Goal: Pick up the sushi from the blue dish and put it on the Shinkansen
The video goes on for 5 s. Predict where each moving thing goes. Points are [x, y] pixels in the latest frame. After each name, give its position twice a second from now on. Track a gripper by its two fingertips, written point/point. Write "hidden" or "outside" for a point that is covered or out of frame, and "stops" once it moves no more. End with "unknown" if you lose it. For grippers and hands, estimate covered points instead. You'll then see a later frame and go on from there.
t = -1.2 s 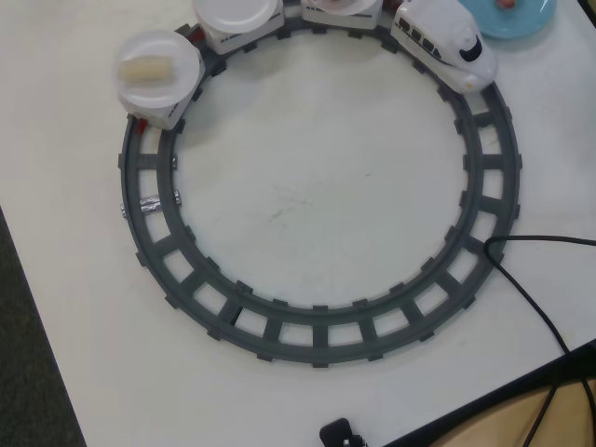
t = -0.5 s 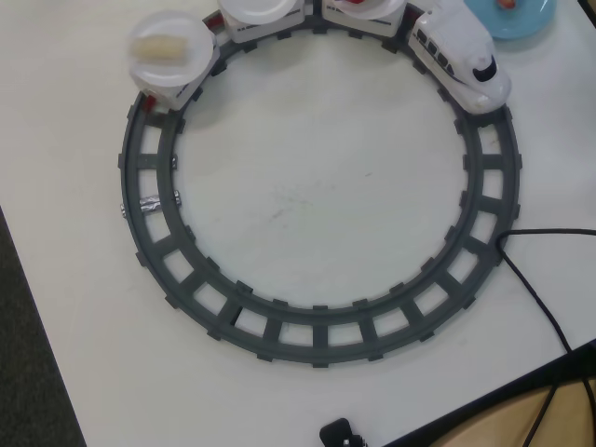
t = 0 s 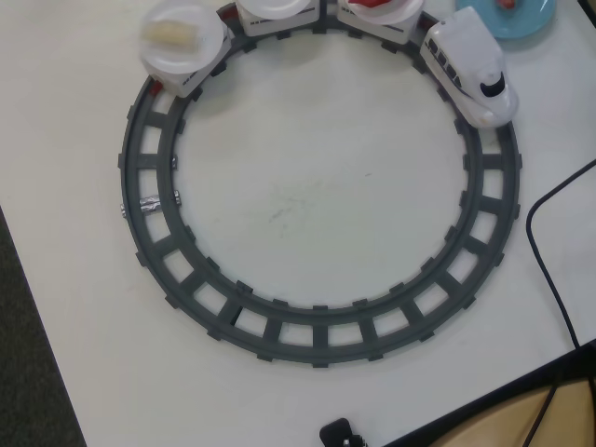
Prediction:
white toy Shinkansen train with plates: [329, 34] [342, 34] [357, 37] [372, 41] [386, 46] [400, 53] [413, 61] [424, 71] [435, 81] [444, 93] [452, 104]
red tuna sushi: [372, 0] [393, 2] [408, 7] [423, 16] [436, 26] [447, 37] [457, 49] [467, 62] [475, 76] [483, 91] [488, 106]
pale yellow sushi: [170, 34] [182, 20] [196, 10] [212, 4] [226, 0] hidden hidden hidden hidden hidden hidden
robot gripper: outside outside [518, 5]/[500, 0] outside outside outside outside outside [546, 14]/[532, 3] [527, 18]/[512, 6] [491, 33]/[476, 20]

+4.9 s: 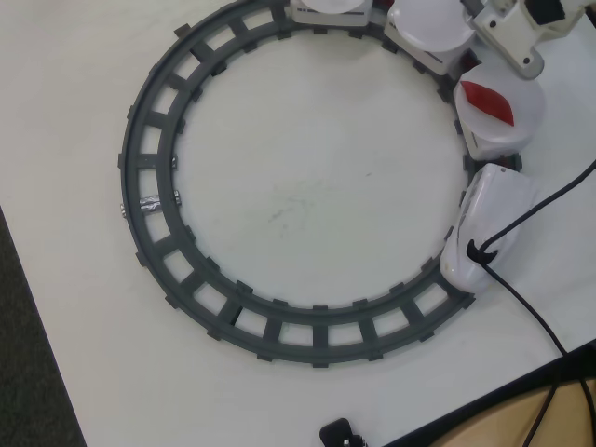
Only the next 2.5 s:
pink and white sushi: hidden hidden hidden [486, 46] [492, 54] [499, 65]
white toy Shinkansen train with plates: [451, 102] [456, 115] [459, 126] [462, 137] [463, 149] [464, 161]
red tuna sushi: [487, 102] [492, 118] [493, 134] [495, 149] [494, 164] [493, 179]
robot gripper: [495, 31]/[480, 18] [475, 40]/[459, 27] [486, 48]/[467, 30] [498, 55]/[474, 33] outside outside

